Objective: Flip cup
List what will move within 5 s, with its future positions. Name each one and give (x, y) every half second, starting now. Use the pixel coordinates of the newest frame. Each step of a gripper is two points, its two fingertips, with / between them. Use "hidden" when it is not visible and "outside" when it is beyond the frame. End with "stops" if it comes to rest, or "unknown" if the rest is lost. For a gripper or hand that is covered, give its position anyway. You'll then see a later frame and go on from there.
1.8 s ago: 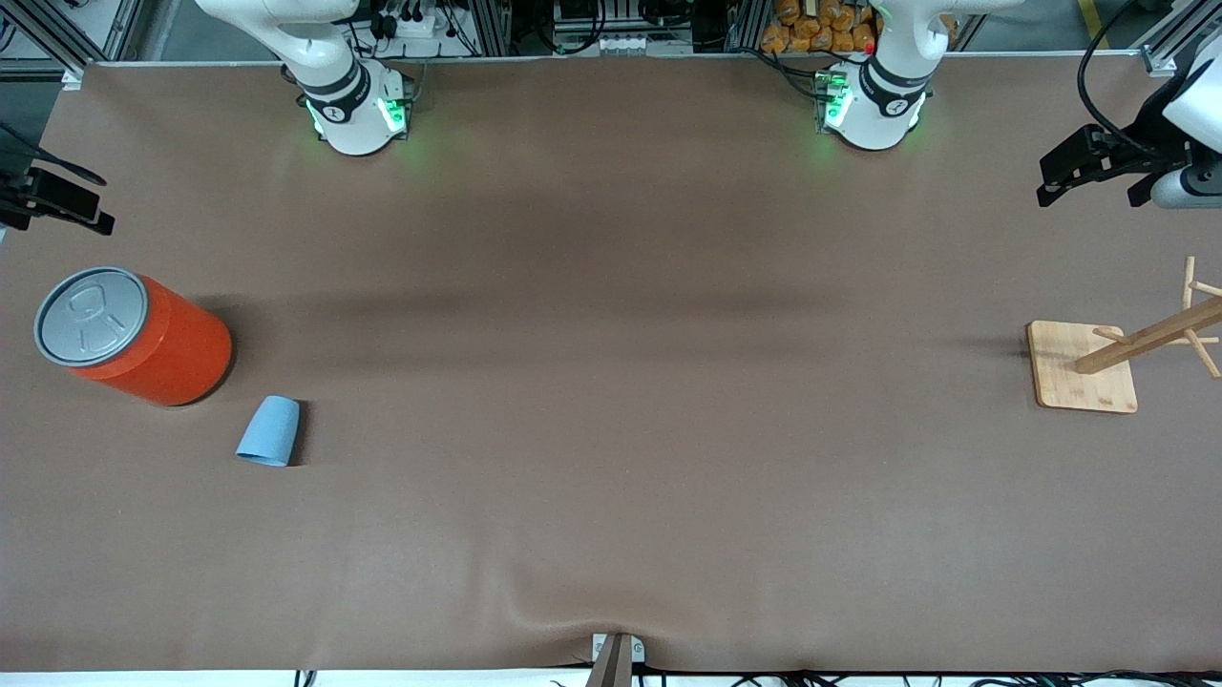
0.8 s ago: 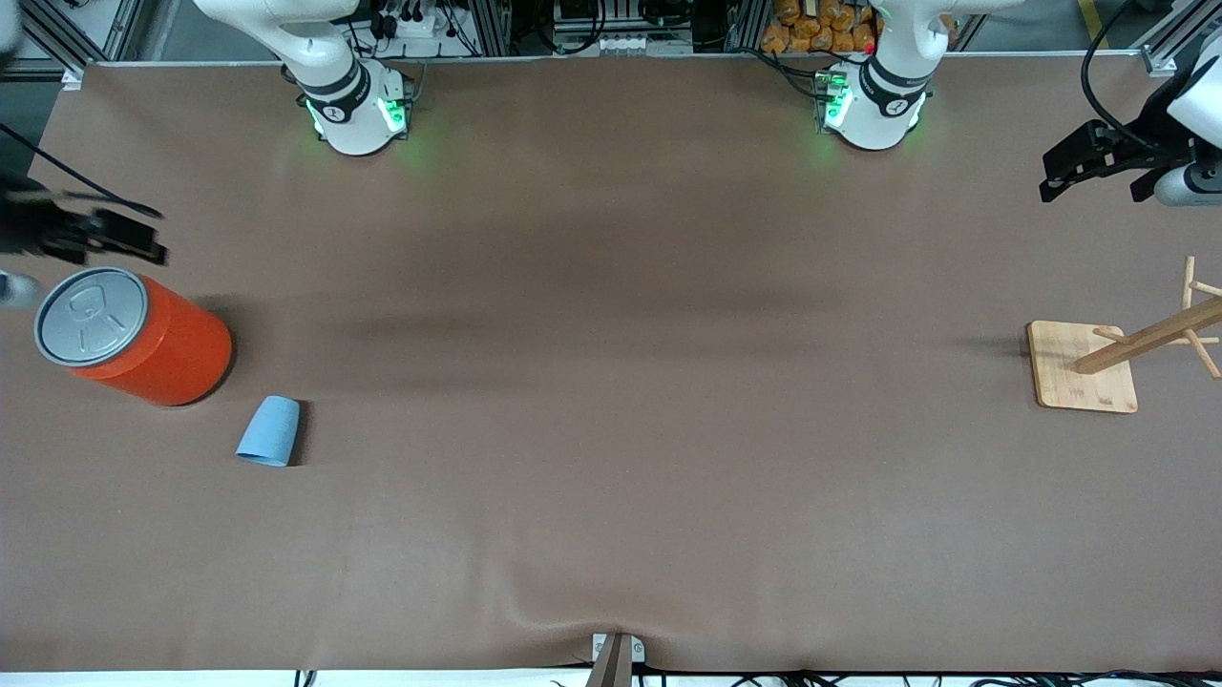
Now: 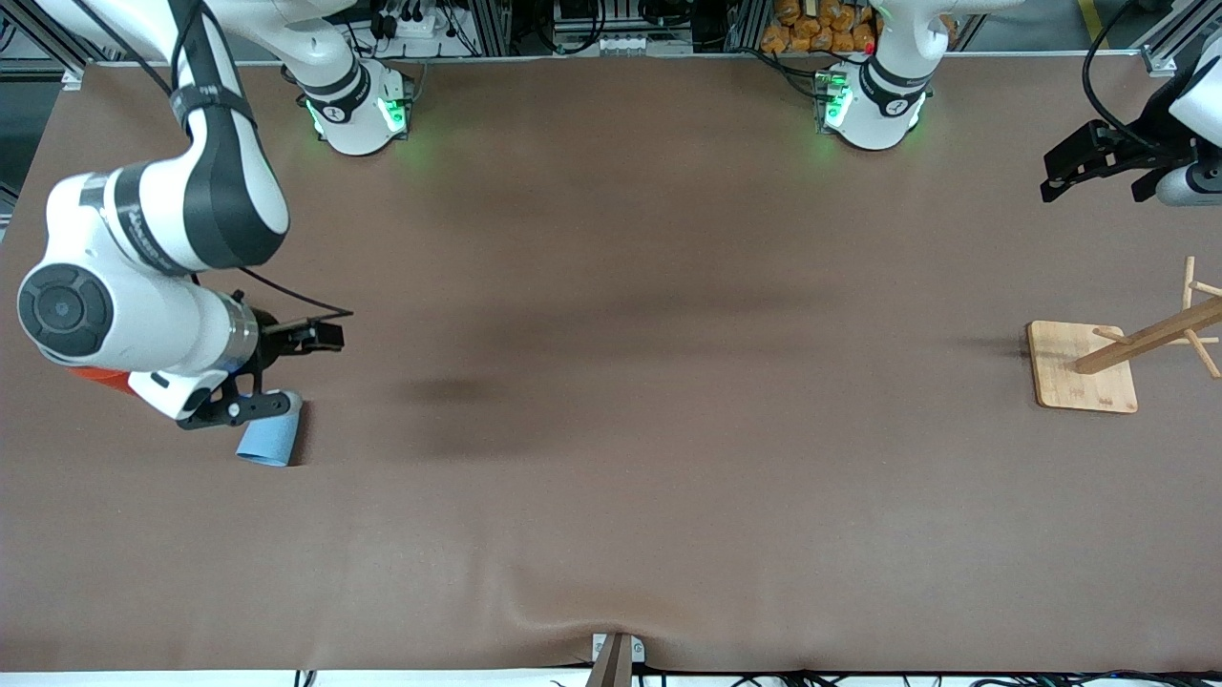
light blue cup: (271, 431) (271, 431) (271, 431) (271, 431) (275, 431) (277, 431) (277, 431) (277, 431) (281, 427) (293, 434) (332, 437)
robot's left gripper: (1047, 196)/(1130, 195) (1046, 198)/(1129, 197) (1046, 198)/(1129, 197) (1045, 198)/(1128, 197) (1045, 204)/(1129, 204) (1045, 207)/(1129, 206) (1052, 193)/(1137, 192) (1053, 184)/(1138, 183) (1051, 186)/(1136, 184) (1088, 196)/(1171, 190) (1096, 214)/(1177, 205)
robot's right gripper: (272, 355)/(335, 344) (230, 400)/(290, 398) (232, 417)/(286, 417) (234, 420)/(284, 420) (246, 431)/(294, 432) (254, 435)/(301, 435) (254, 435)/(301, 433) (254, 436)/(302, 431) (264, 431)/(302, 425) (252, 435)/(293, 424) (325, 446)/(360, 419)

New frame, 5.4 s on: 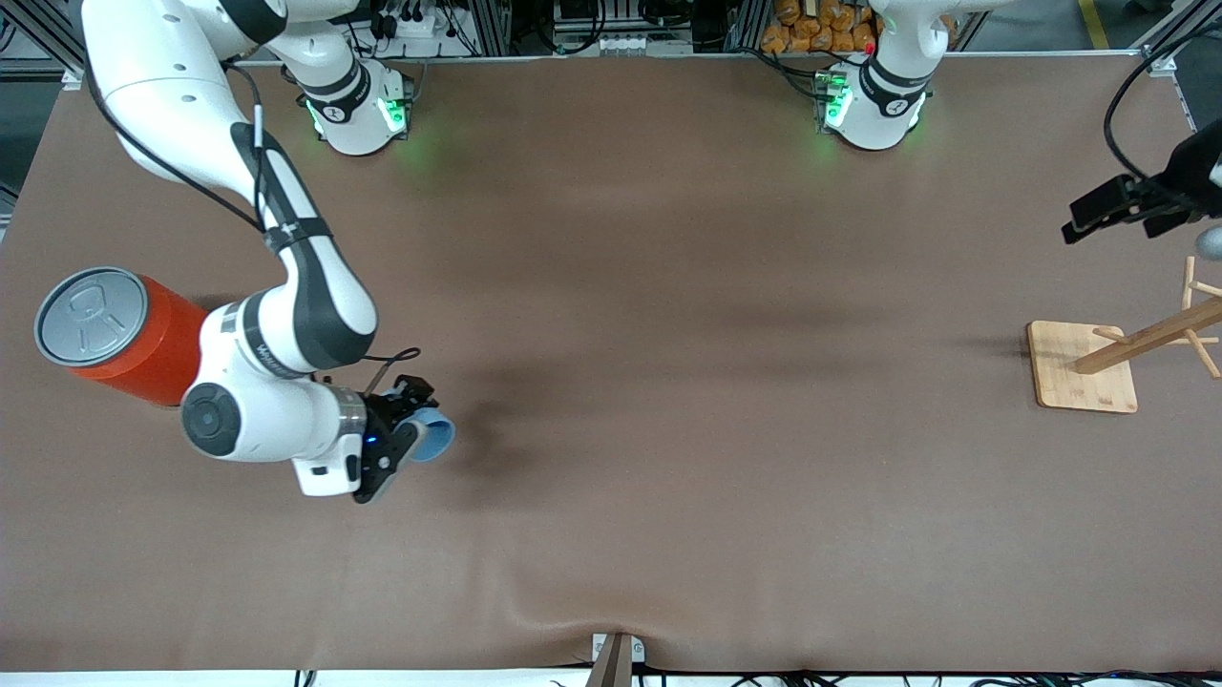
light blue cup: (422, 429) (547, 399) (587, 389) (611, 384) (625, 386) stops
robot's left gripper: (1067, 239)/(1141, 232) (1032, 270)/(1100, 264) (1019, 274)/(1075, 267) (984, 290)/(1031, 281) (937, 311)/(973, 306) (860, 332)/(884, 331) (786, 362)/(803, 358) (726, 372)/(739, 368) (694, 384)/(706, 384) (663, 388)/(676, 387) (646, 384)/(657, 382)
robot's right gripper: (408, 440)/(436, 403) (529, 420)/(543, 375) (608, 397)/(611, 355) (624, 399)/(626, 360) (623, 408)/(620, 362) (622, 409)/(620, 364) (618, 407)/(622, 360) (601, 397)/(616, 348) (522, 409)/(560, 362) (482, 412)/(530, 375) (436, 433)/(488, 400)

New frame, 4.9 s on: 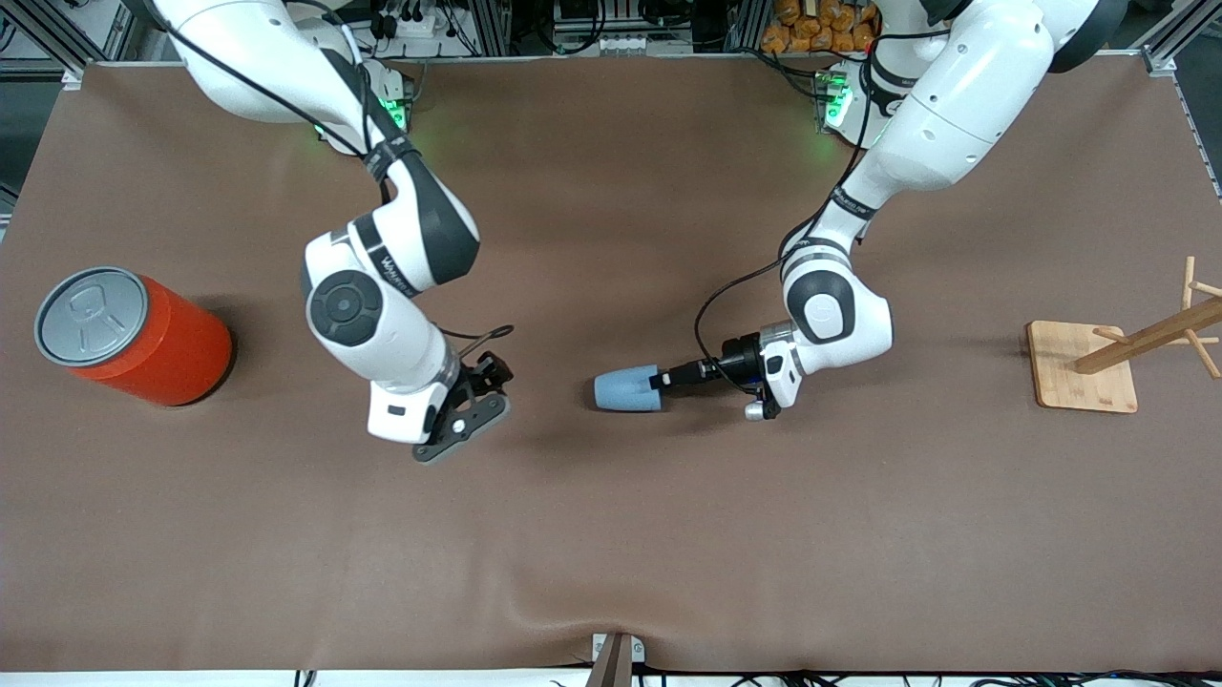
light blue cup: (628, 389) (628, 389) (642, 405) (673, 423) (750, 447) (857, 447) (894, 433) (898, 421) (898, 415) stops
robot's left gripper: (650, 383)/(661, 381) (639, 387)/(646, 386) (649, 404)/(650, 403) (682, 426)/(683, 425) (760, 451)/(761, 450) (861, 450)/(863, 450) (891, 432)/(893, 433) (883, 418)/(886, 419) (891, 416)/(894, 417) (890, 419)/(896, 419) (885, 424)/(907, 425)
robot's right gripper: (446, 428)/(498, 394) (347, 445)/(406, 419) (183, 364)/(253, 347) (95, 273)/(169, 270) (57, 234)/(133, 234) (49, 223)/(125, 227) (39, 218)/(117, 222) stops

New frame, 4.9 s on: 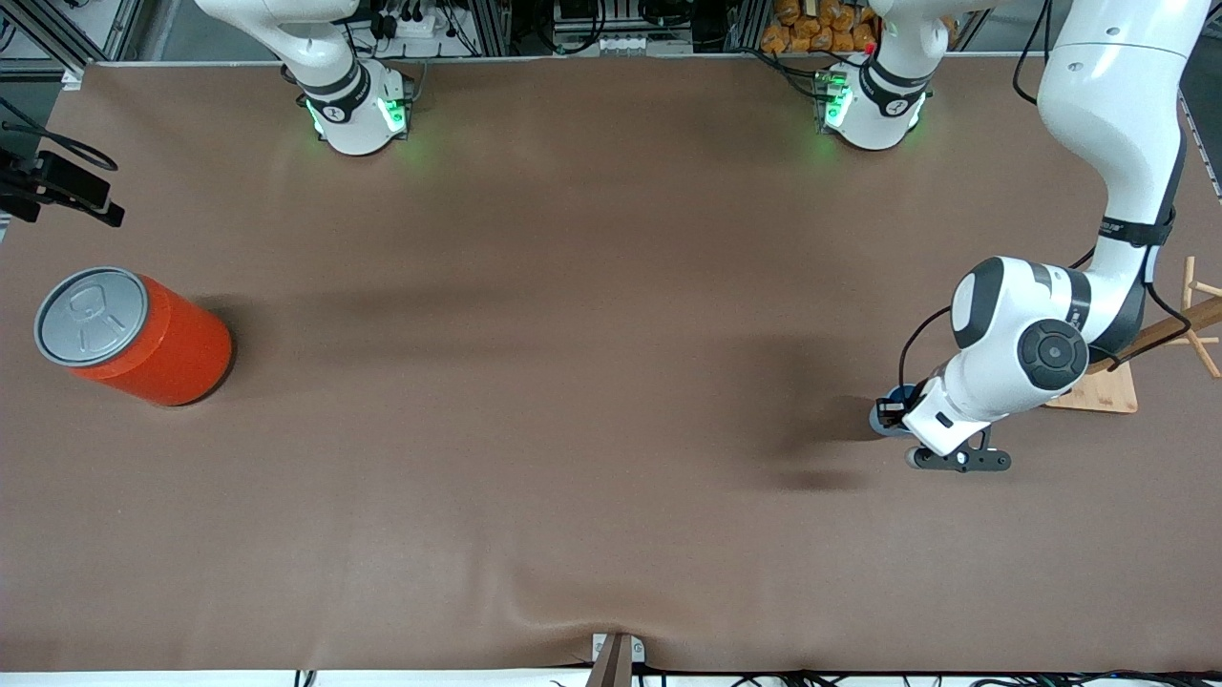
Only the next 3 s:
robot's left gripper: (886, 423)/(904, 423) (893, 438)/(950, 439) (956, 406)/(1024, 403) (1017, 345)/(1097, 341) (1060, 290)/(1146, 283) (1065, 227)/(1148, 218) (1028, 204)/(1112, 200)

